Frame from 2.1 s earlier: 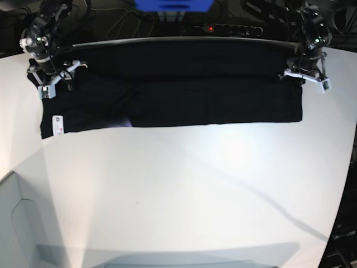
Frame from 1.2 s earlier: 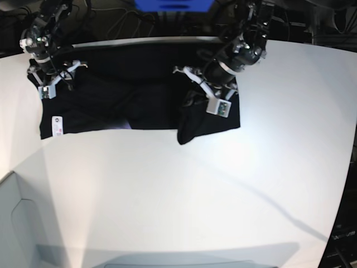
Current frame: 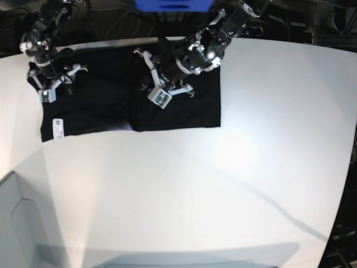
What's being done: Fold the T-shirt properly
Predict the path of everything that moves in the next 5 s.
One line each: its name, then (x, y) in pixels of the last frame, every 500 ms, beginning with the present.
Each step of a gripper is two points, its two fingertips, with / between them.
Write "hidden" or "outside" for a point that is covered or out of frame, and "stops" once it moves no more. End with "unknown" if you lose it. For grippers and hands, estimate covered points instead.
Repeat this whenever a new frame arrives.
black T-shirt with sun print: (131, 89) (131, 89) (131, 89) (131, 89) (131, 89) (130, 89) (129, 90) (131, 92) (147, 96) (166, 96) (166, 95)
robot's left gripper: (143, 90)/(141, 89) (139, 93)/(128, 84) (168, 106)/(151, 93) (139, 80)/(127, 64) (160, 100)/(146, 83) (247, 104)/(229, 98) (236, 110)/(218, 107) (226, 113)/(209, 110) (226, 116)/(208, 114) (227, 116)/(209, 114) (273, 113)/(254, 113)
robot's right gripper: (76, 92)/(63, 93) (76, 92)/(63, 93) (76, 92)/(63, 93) (75, 93)/(62, 94) (53, 109)/(36, 108) (57, 104)/(42, 103) (52, 104)/(49, 104) (53, 114)/(51, 114) (145, 114)/(142, 115) (195, 93)/(193, 96) (197, 88)/(190, 97)

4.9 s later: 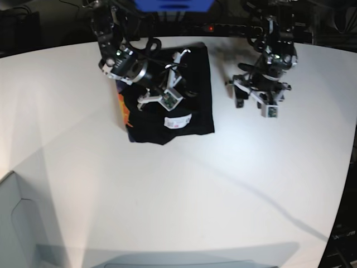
robot's left gripper: (256, 109)/(237, 108) (298, 112)/(280, 114) (301, 109)/(283, 112) (319, 104)/(302, 109) (320, 107)/(302, 112) (319, 106)/(302, 111) (319, 106)/(302, 111) (315, 104)/(298, 110) (316, 104)/(299, 109) stops
robot's right gripper: (194, 93)/(192, 96) (184, 94)/(168, 110) (205, 99)/(191, 115) (202, 108)/(187, 125) (170, 85)/(155, 101) (188, 78)/(172, 95) (190, 73)/(176, 90) (173, 84)/(157, 99) (206, 46)/(196, 65) (190, 70)/(178, 88) (220, 40)/(212, 59)

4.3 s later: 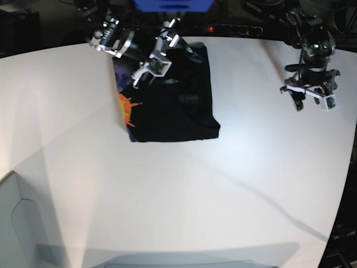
black T-shirt with sun print: (167, 95) (167, 94) (168, 93) (168, 93) (168, 93) (167, 94) (166, 95) (165, 95) (159, 99) (149, 101) (140, 103)
robot's left gripper: (317, 104)/(300, 109) (317, 102)/(300, 107) (317, 103)/(299, 108) (244, 104)/(222, 104) (214, 96)/(193, 95) (205, 95)/(201, 95) (205, 95)/(201, 95) (207, 94)/(203, 94) (206, 103)/(202, 102) (176, 120)/(174, 116) (137, 133)/(137, 128)
robot's right gripper: (200, 58)/(188, 77) (208, 45)/(198, 62) (202, 75)/(191, 93) (130, 124)/(112, 134) (119, 122)/(101, 130) (121, 125)/(103, 133) (140, 140)/(138, 141) (130, 139)/(129, 140) (86, 149)/(84, 149) (56, 133)/(55, 133) (49, 120)/(48, 120)

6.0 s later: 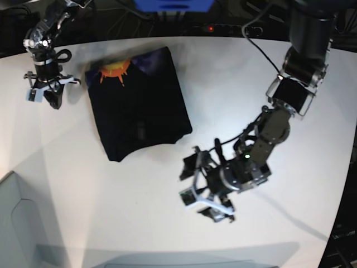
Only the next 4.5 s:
robot's left gripper: (197, 210)/(184, 182) (266, 165)/(249, 153) (291, 141)/(280, 139) (295, 130)/(295, 130) (313, 112)/(313, 112) (301, 27)/(301, 27) (252, 3)/(252, 3) (252, 14)/(252, 14) (234, 21)/(234, 21) (240, 28)/(240, 28)
robot's right gripper: (59, 109)/(58, 109) (74, 108)/(73, 107) (93, 91)/(92, 91) (95, 83)/(94, 83) (72, 79)/(71, 79) (77, 20)/(76, 20) (105, 7)/(104, 7) (102, 16)/(102, 15) (98, 12)/(97, 12) (109, 15)/(108, 15)

